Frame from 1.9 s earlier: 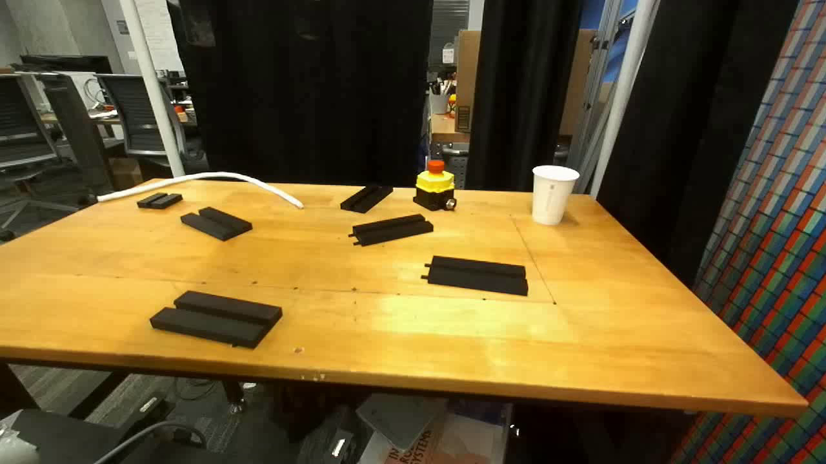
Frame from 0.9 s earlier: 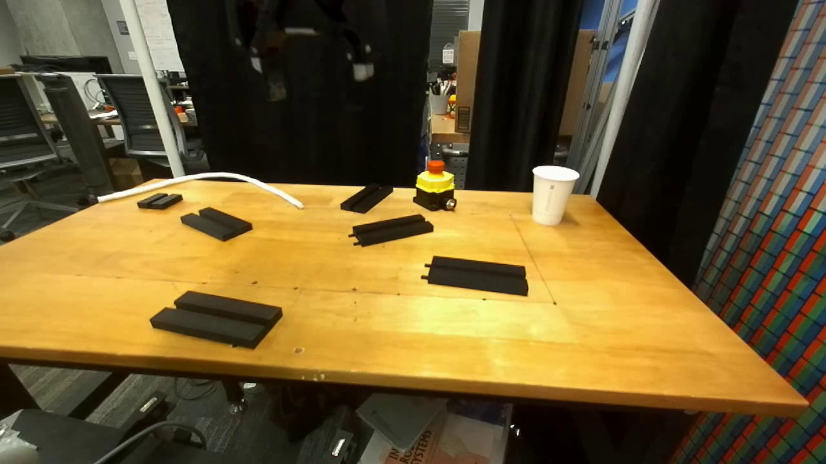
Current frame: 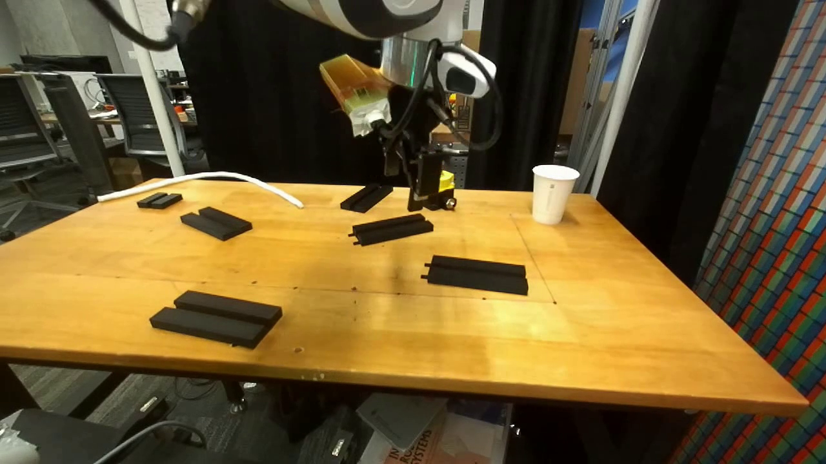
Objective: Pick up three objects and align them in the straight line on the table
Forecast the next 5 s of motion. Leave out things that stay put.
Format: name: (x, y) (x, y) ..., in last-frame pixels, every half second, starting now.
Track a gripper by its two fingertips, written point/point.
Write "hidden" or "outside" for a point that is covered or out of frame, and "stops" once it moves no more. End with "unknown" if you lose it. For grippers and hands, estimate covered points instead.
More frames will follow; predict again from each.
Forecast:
black grooved block with pegs: (476, 275) (476, 275) (476, 275) (476, 275) (476, 275) (476, 275) (471, 267) (427, 254) (369, 240) (339, 239) (320, 248)
gripper: (416, 210)/(393, 178) (409, 223)/(407, 192) (421, 246)/(432, 216) (423, 263)/(433, 234) (453, 271)/(452, 242) (464, 290)/(460, 261) (461, 283)/(459, 260) (412, 265)/(414, 244) (347, 250)/(353, 231) (322, 251)/(331, 232) (298, 261)/(310, 242)

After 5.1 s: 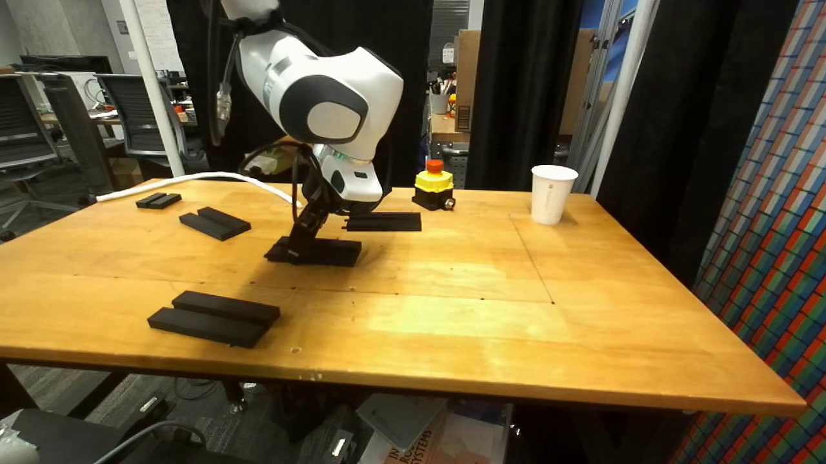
black grooved block with pegs: (383, 222) (383, 222) (383, 222) (383, 222) (383, 222) (383, 222) (383, 222) (384, 222) (383, 221) (374, 215) (325, 189)
gripper: (293, 263)/(307, 245) (289, 267)/(303, 248) (297, 266)/(309, 243) (343, 199)/(342, 184) (363, 207)/(359, 191) (368, 222)/(365, 206) (377, 221)/(374, 206) (381, 229)/(378, 212) (387, 233)/(385, 218) (380, 228)/(379, 214) (326, 200)/(327, 187)

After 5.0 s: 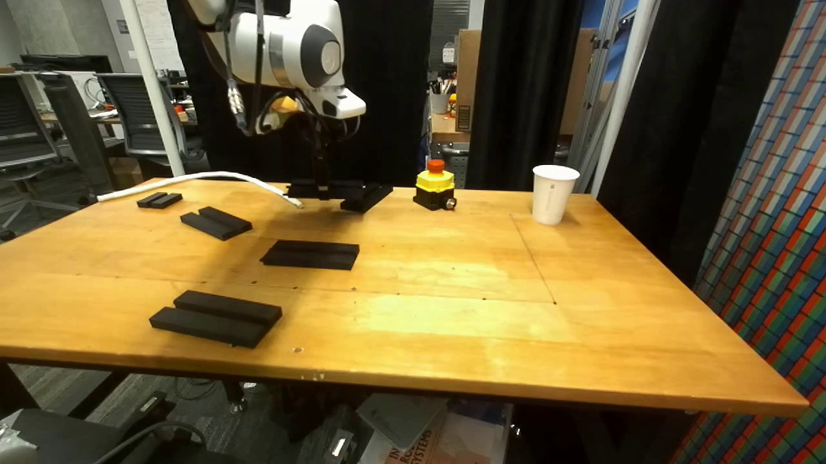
black grooved block with pegs: (311, 254) (311, 254) (311, 254) (311, 254) (311, 254) (311, 254) (313, 254) (318, 255) (320, 254) (329, 251) (337, 251)
black grooved block with pegs: (325, 189) (259, 192) (214, 200) (202, 219) (216, 230) (213, 236) (227, 247) (233, 247) (239, 246) (250, 242) (257, 238)
gripper: (326, 200)/(327, 187) (251, 203)/(260, 190) (208, 210)/(225, 198) (194, 229)/(214, 218) (210, 239)/(228, 227) (207, 244)/(224, 232) (224, 256)/(239, 243) (229, 255)/(245, 242) (233, 256)/(247, 241) (249, 254)/(261, 235) (253, 249)/(264, 230)

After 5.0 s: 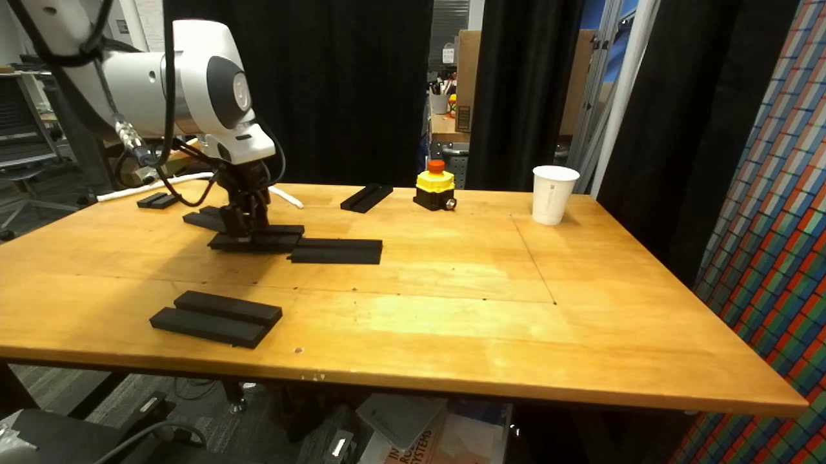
black grooved block with pegs: (337, 251) (337, 251) (337, 251) (337, 251) (342, 251) (348, 251) (348, 251) (348, 251) (349, 251) (356, 250) (356, 250)
black grooved block with pegs: (257, 238) (248, 230) (237, 240) (237, 244) (245, 246) (255, 247) (255, 239) (251, 240) (257, 244) (266, 245) (267, 249)
gripper: (253, 249)/(264, 230) (244, 241)/(256, 222) (232, 249)/(246, 230) (231, 257)/(244, 238) (246, 260)/(257, 241) (252, 259)/(263, 241) (252, 250)/(263, 233) (248, 250)/(259, 233) (254, 255)/(265, 238) (265, 256)/(275, 239) (265, 261)/(274, 244)

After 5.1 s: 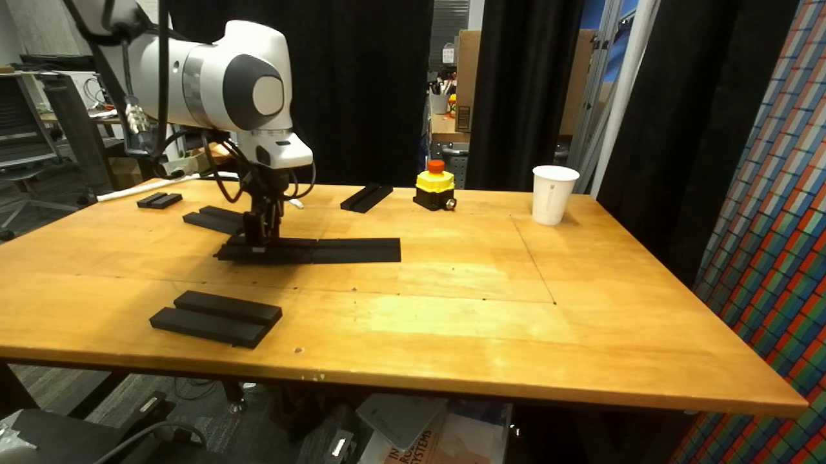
gripper: (264, 262)/(274, 245) (265, 264)/(273, 247) (269, 262)/(276, 244) (272, 261)/(279, 242) (279, 259)/(289, 233) (285, 224)/(293, 200) (258, 170)/(264, 150) (238, 174)/(250, 155) (190, 191)/(213, 175) (154, 204)/(188, 189) (197, 215)/(224, 200)

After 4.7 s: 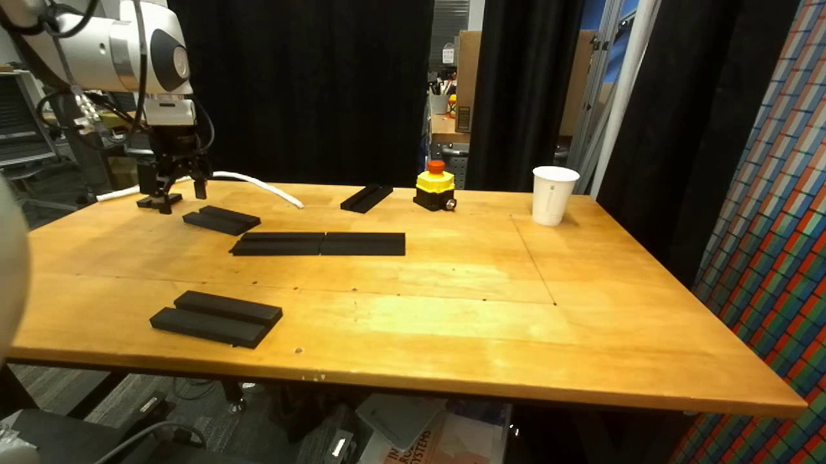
black grooved block: (221, 220) (221, 220) (221, 220) (221, 220) (220, 220) (219, 219) (219, 218) (208, 218) (192, 223) (180, 229) (179, 227)
gripper: (170, 213)/(202, 199) (207, 217)/(233, 201) (196, 214)/(226, 199) (190, 217)/(223, 202) (190, 227)/(223, 211) (197, 228)/(223, 215) (202, 226)/(224, 213) (188, 225)/(208, 210) (172, 231)/(192, 215) (158, 238)/(179, 222) (156, 236)/(178, 220)

